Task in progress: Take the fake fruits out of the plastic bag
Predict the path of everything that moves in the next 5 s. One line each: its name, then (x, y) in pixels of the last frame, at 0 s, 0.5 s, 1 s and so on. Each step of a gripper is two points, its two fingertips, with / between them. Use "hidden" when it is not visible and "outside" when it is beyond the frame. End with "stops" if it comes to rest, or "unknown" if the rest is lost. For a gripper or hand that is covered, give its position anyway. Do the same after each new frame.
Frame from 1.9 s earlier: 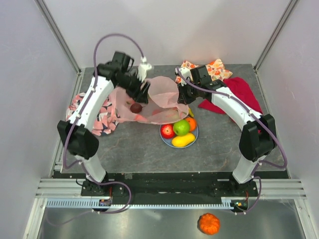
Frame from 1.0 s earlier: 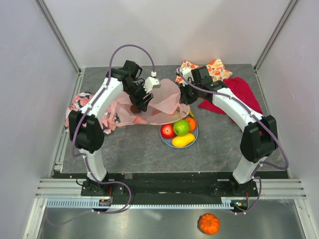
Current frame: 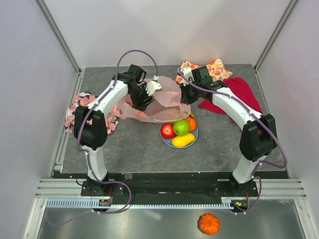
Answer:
robot's left gripper: (142, 102)/(145, 110) (137, 103)/(143, 111) (134, 102)/(139, 110) (153, 86)/(157, 94) (167, 131)/(169, 139) (174, 111)/(178, 119) (183, 119)/(187, 128) (162, 113)/(167, 121) (166, 116)/(171, 122) (168, 118)/(171, 124) (166, 118)/(171, 125)
robot's right gripper: (182, 101)/(182, 101) (181, 102)/(181, 102) (181, 102)/(181, 102) (180, 98)/(180, 98) (181, 91)/(181, 91) (178, 84)/(189, 79) (210, 87)/(224, 84) (209, 99)/(223, 96) (211, 103)/(225, 99) (209, 103)/(223, 99) (207, 102)/(221, 98)

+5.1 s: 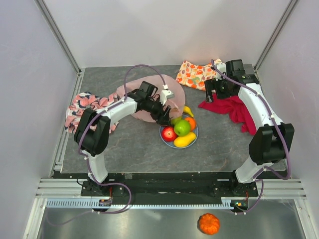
pink plastic bag: (152, 98) (151, 98) (150, 98) (149, 98) (149, 98) (150, 97) (152, 91) (152, 90) (154, 92) stops
dark purple round fruit: hidden (155, 127) (133, 140) (124, 147) (125, 150) (131, 149) (127, 149) (127, 150) (126, 155) (125, 159) (122, 157)
robot's left gripper: (165, 118)/(170, 125) (163, 120)/(171, 125) (160, 113)/(167, 119) (129, 135)/(136, 148) (112, 147)/(121, 159) (121, 143)/(129, 153) (127, 139)/(135, 149) (128, 146)/(133, 152) (129, 139)/(135, 146) (113, 152)/(122, 163) (119, 152)/(127, 162)
robot's right gripper: (207, 101)/(221, 97) (205, 100)/(219, 95) (202, 97)/(216, 92) (192, 93)/(205, 88) (164, 103)/(173, 94) (162, 101)/(165, 97) (167, 69)/(167, 69) (168, 66)/(178, 59) (179, 57)/(191, 50) (178, 68)/(190, 62) (177, 71)/(188, 65)

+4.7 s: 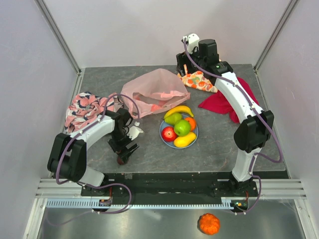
pink plastic bag: (155, 93) (155, 93) (155, 92) (156, 92) (156, 92) (155, 92) (152, 90) (147, 86) (148, 90) (150, 92) (151, 90)
dark purple round fruit: (123, 159) (122, 156) hidden hidden hidden (164, 122) stops
yellow banana: (179, 111) (179, 111) (179, 111) (179, 111) (179, 111) (179, 111) (179, 111) (179, 111) (179, 111) (180, 109) (186, 102)
robot's left gripper: (116, 152)/(125, 162) (120, 156)/(125, 162) (158, 117)/(163, 123) (169, 117)/(175, 121) (164, 122)/(171, 125) (163, 121)/(173, 125) (159, 115)/(170, 118) (154, 108)/(158, 109) (155, 115)/(158, 115) (155, 117)/(158, 117) (153, 106)/(157, 107)
robot's right gripper: (177, 69)/(189, 62) (177, 73)/(189, 67) (185, 81)/(196, 74) (203, 93)/(215, 87) (201, 95)/(213, 89) (200, 95)/(212, 89) (200, 94)/(211, 88) (195, 99)/(201, 95) (184, 106)/(190, 101) (182, 109)/(186, 105) (195, 101)/(197, 99)

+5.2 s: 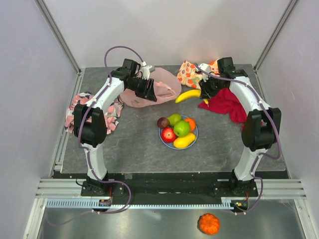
yellow banana: (192, 96) (180, 110) (178, 118) (177, 120) (181, 116) (188, 108) (191, 105) (191, 100) (188, 94) (174, 96) (168, 103)
robot's left gripper: (152, 100)/(157, 101) (151, 110)/(155, 111) (149, 113)/(154, 114) (149, 114)/(154, 115) (151, 106)/(154, 107) (139, 95)/(148, 99) (136, 94)/(145, 98) (135, 95)/(145, 100) (134, 95)/(144, 99) (145, 96)/(153, 96) (153, 94)/(159, 90)
robot's right gripper: (201, 97)/(203, 95) (183, 107)/(183, 103) (184, 113)/(183, 109) (183, 118)/(181, 111) (186, 109)/(185, 100) (172, 103)/(173, 94) (188, 106)/(189, 98) (191, 113)/(190, 108) (184, 89)/(186, 86) (163, 95)/(166, 95) (160, 99)/(163, 98)

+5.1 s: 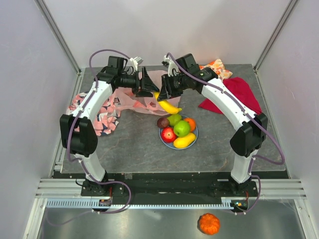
dark purple round fruit: (163, 122) (163, 122) (163, 123) (156, 123) (147, 121) (144, 116) stops
yellow banana: (167, 104) (166, 106) (166, 112) (163, 113) (162, 119) (166, 138) (173, 139) (176, 140) (177, 140) (168, 146) (150, 160)
blue plate: (178, 132) (178, 132) (179, 132) (185, 139) stops
red apple: (168, 135) (168, 135) (169, 135) (174, 139) stops
green apple: (181, 128) (181, 128) (183, 129) (189, 134) stops
orange fruit: (189, 124) (189, 124) (189, 125) (196, 131) stops
yellow mango: (184, 140) (184, 140) (185, 141) (191, 147) stops
green pear: (174, 119) (174, 119) (174, 119) (179, 126) stops
robot's left gripper: (153, 95)/(159, 91) (157, 94)/(158, 93) (162, 102)/(162, 102) (163, 105)/(163, 106) (156, 109)/(157, 109) (164, 130)/(165, 129) (172, 126)/(173, 126) (176, 129)/(177, 128) (178, 127)/(179, 126) (177, 128)/(180, 125) (172, 117)/(176, 116)
robot's right gripper: (159, 99)/(163, 98) (159, 100)/(166, 98) (194, 81)/(201, 81) (192, 89)/(200, 89) (195, 98)/(203, 96) (199, 105)/(208, 102) (201, 106)/(210, 103) (201, 106)/(210, 103) (200, 107)/(210, 104) (200, 105)/(209, 102) (200, 102)/(209, 98)

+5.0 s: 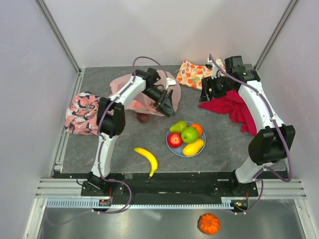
yellow banana: (149, 160) (149, 160) (149, 160) (152, 148) (177, 122) (200, 111) (198, 119) (195, 127) (196, 130) (197, 132) (199, 131)
robot's left gripper: (170, 116)/(174, 115) (128, 107)/(134, 107) (109, 111)/(120, 112) (108, 112)/(120, 113) (120, 100)/(130, 102) (123, 98)/(132, 100) (127, 100)/(136, 102) (127, 100)/(136, 103) (127, 100)/(137, 103) (129, 101)/(138, 104) (131, 108)/(140, 112)
robot's right gripper: (200, 101)/(209, 97) (154, 132)/(158, 121) (145, 161)/(150, 150) (152, 155)/(153, 153) (190, 98)/(193, 94) (203, 115)/(206, 111) (199, 123)/(201, 120) (197, 126)/(198, 123) (196, 130)/(199, 124) (196, 131)/(199, 124) (198, 124)/(202, 116)

